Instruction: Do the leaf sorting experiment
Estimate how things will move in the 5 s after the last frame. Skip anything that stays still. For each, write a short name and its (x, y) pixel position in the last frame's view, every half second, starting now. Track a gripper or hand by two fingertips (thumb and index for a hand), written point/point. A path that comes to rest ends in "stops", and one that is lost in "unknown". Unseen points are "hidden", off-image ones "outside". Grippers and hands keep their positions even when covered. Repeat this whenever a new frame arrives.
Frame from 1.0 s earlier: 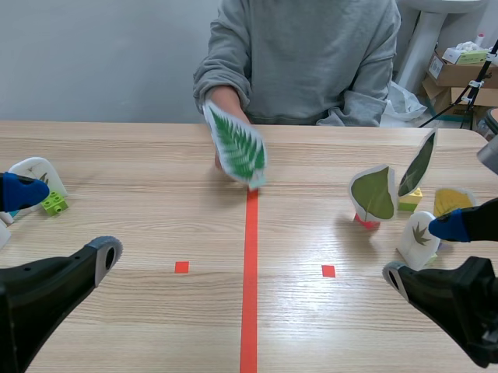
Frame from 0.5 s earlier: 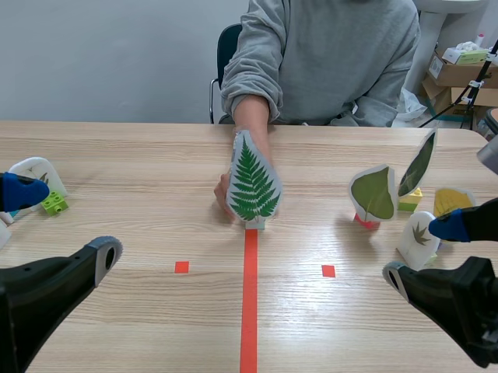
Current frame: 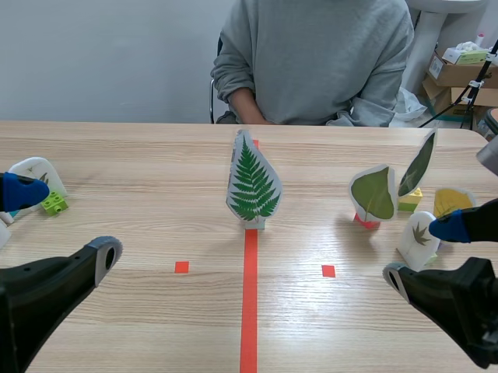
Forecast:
fern leaf card on a pale block: (254, 183) (254, 183) (254, 183) (254, 183) (254, 183) (254, 183) (254, 183) (255, 183) (257, 187) (250, 184) (170, 165)
robot's left gripper: (44, 195)/(110, 240) (44, 195)/(110, 240) (45, 201)/(109, 247) (42, 224)/(91, 253) (162, 223)/(193, 245) (207, 203)/(238, 217) (237, 196)/(270, 207) (240, 198)/(261, 204) (253, 199)/(254, 199) (253, 197)/(253, 197) (175, 179)/(175, 179)

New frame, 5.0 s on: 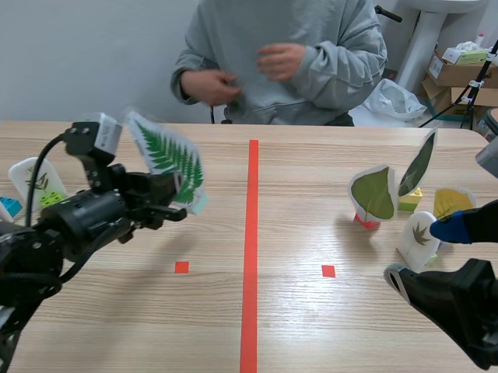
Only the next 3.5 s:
fern leaf card on a pale block: (170, 165) (43, 173) (22, 207) stops
hand on the left: (235, 78)/(240, 91) (367, 37)/(370, 46) (336, 55)/(338, 63) (297, 101)/(300, 110) (289, 110)/(293, 119) stops
hand on the right: (268, 47)/(258, 52) (495, 12)/(496, 28) (395, 2)/(409, 0) (293, 87)/(294, 101) (272, 104)/(270, 122) stops
robot's left gripper: (175, 179)/(175, 179) (49, 186)/(49, 186) (19, 213)/(19, 213) (2, 212)/(34, 208) outside/(1, 238) outside/(28, 235) (78, 231)/(129, 268) (81, 240)/(134, 276)

